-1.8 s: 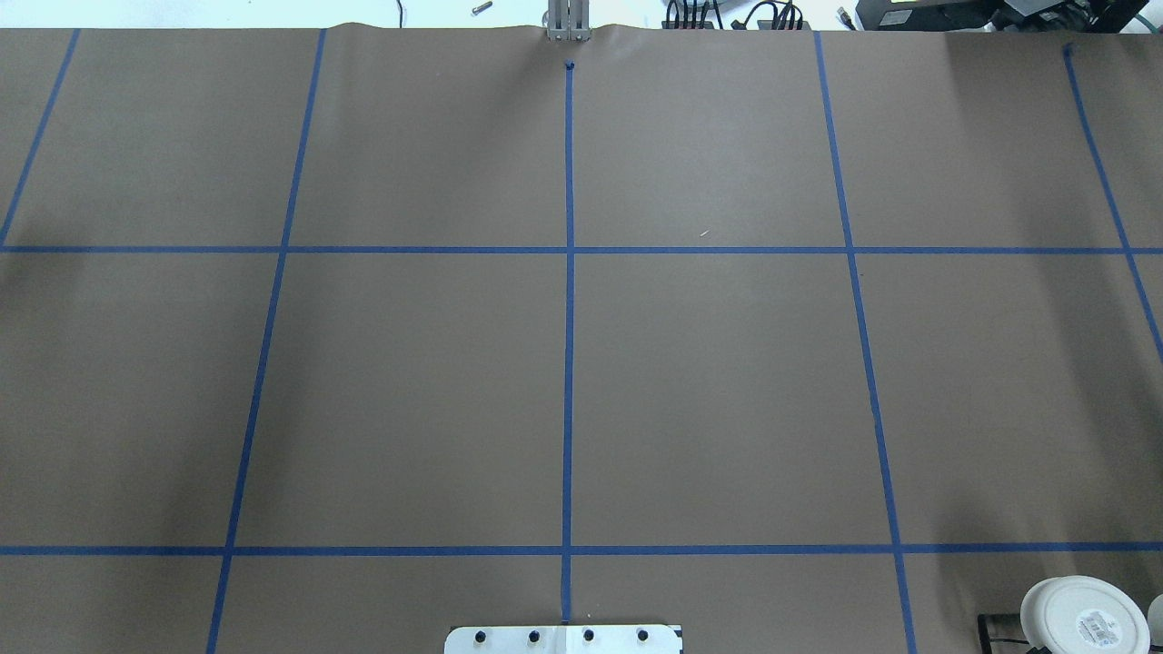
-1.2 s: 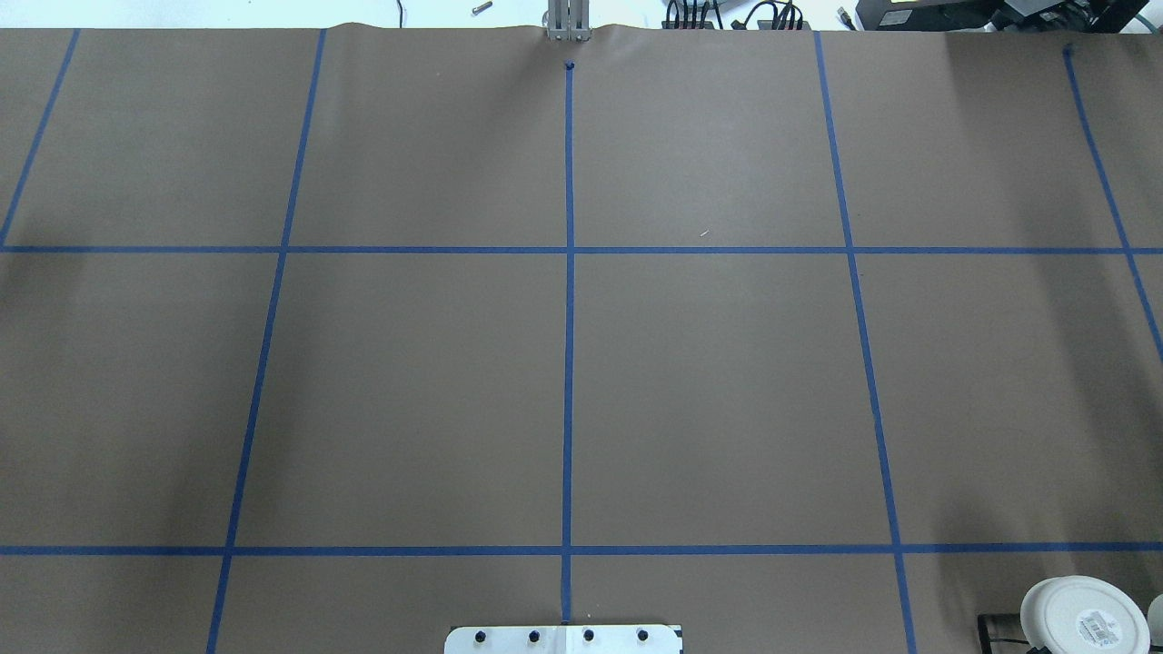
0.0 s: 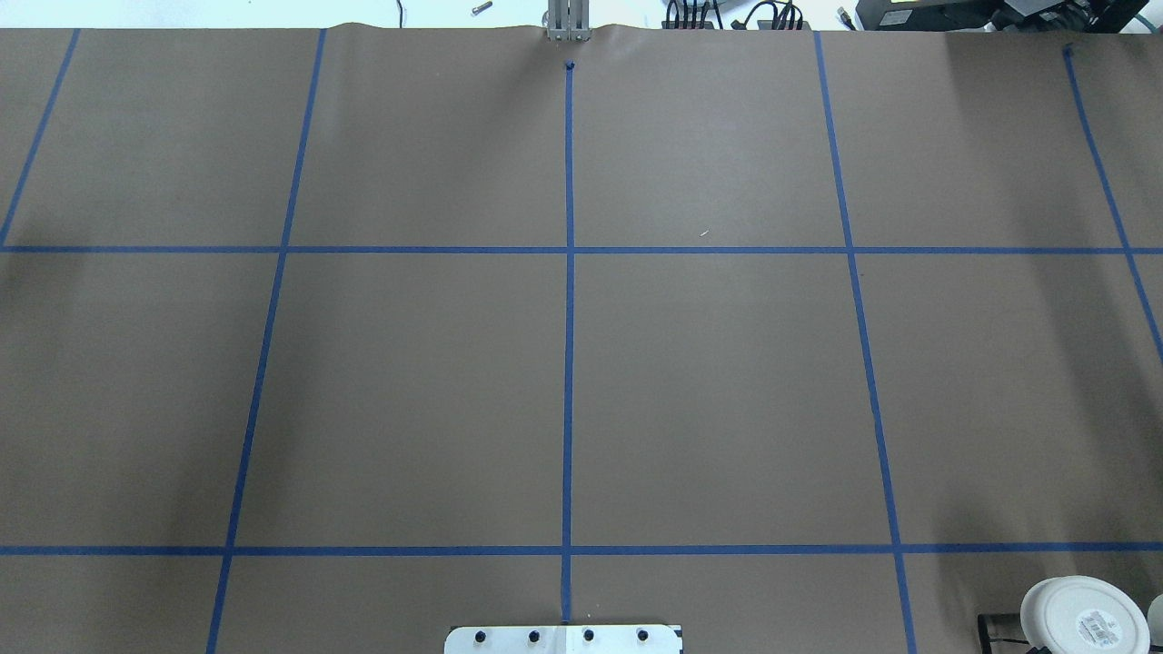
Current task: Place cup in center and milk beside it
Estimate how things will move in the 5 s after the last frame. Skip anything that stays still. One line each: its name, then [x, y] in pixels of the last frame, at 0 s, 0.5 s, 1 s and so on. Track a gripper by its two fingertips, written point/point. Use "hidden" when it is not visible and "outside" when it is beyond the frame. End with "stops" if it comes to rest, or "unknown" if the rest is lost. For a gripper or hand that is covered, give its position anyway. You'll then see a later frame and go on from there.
white mug: hidden hidden hidden hidden hidden hidden hidden hidden hidden [1136, 167] [893, 132]
robot's right gripper: outside outside outside outside outside outside outside outside outside outside [923, 111]/[926, 111]

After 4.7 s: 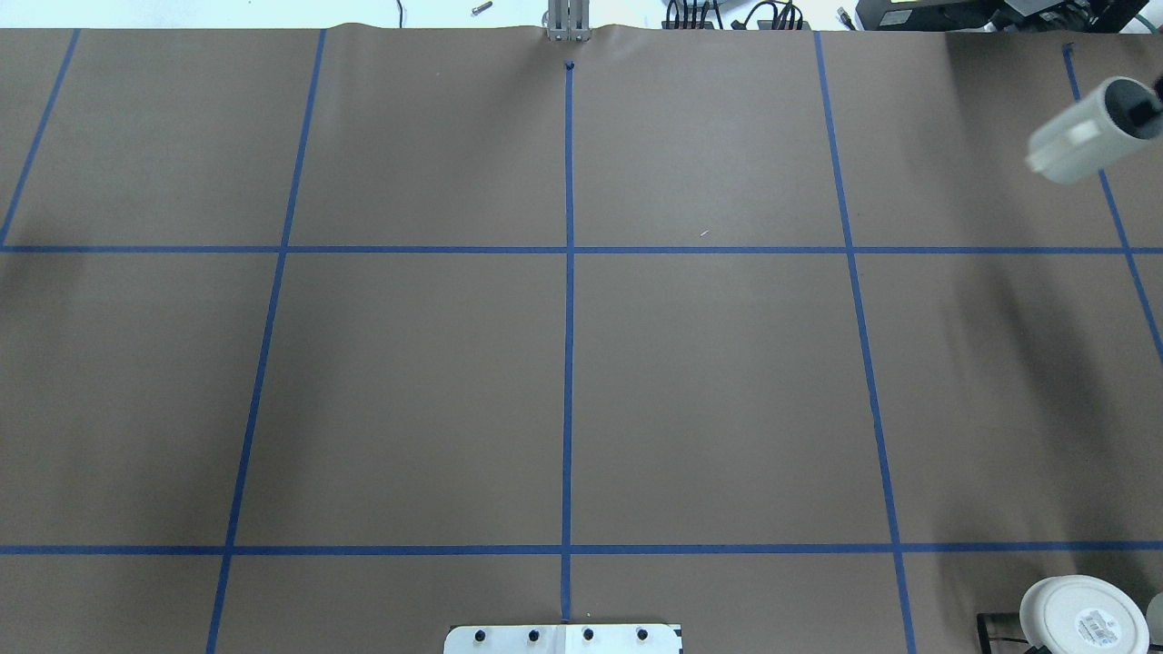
white mug: [1092, 131] [801, 143] [658, 199] [637, 210] [615, 220] [594, 231] stops
robot's right gripper: [1092, 113]/[1095, 113] [829, 134]/[833, 134] [688, 189]/[691, 189] [634, 198]/[637, 198] [622, 220]/[625, 219] [612, 203]/[654, 199] [727, 141]/[793, 146] [877, 142]/[942, 140] [931, 150]/[995, 145] [936, 153]/[1000, 148] [941, 155]/[1005, 151]

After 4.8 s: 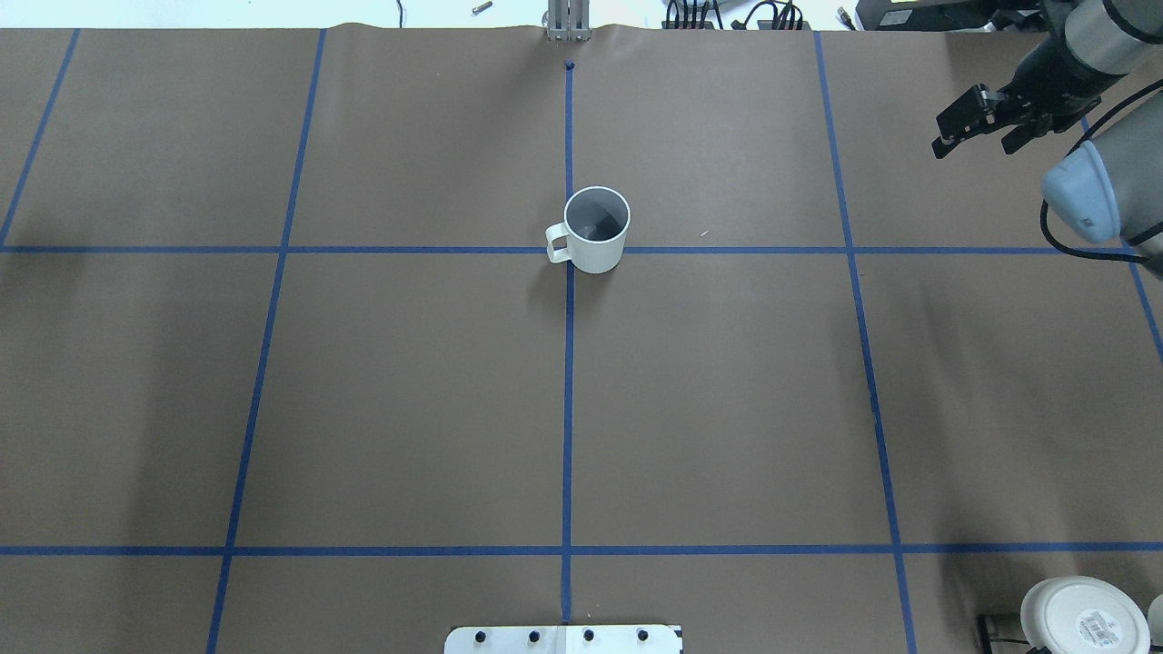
blue and white milk carton: hidden hidden hidden hidden hidden hidden [15, 160] [211, 152] [390, 186] [473, 202] [502, 214]
robot's left gripper: outside outside outside outside outside outside outside [165, 102]/[203, 101] [367, 158]/[405, 152] [443, 168]/[480, 161] [474, 183]/[510, 178]
robot's right gripper: [937, 154]/[1002, 150] [960, 156]/[1024, 152] [995, 171]/[1061, 166] [1015, 189]/[1081, 184] [1039, 205]/[1105, 198] [1050, 210]/[1117, 205] [1102, 229]/outside [1151, 253]/outside outside stops

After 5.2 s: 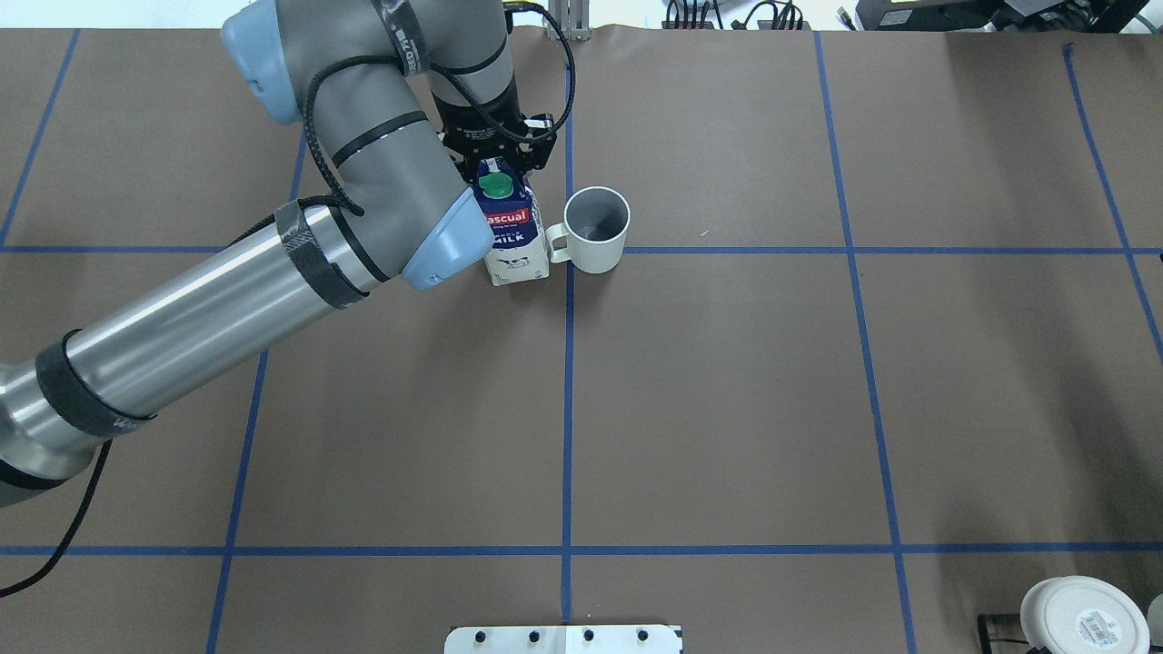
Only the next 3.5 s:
robot's left gripper: [481, 192]/[516, 187] [476, 197]/[528, 189] [427, 178]/[503, 167] [256, 160]/[337, 147] [4, 152]/[94, 157] outside outside outside

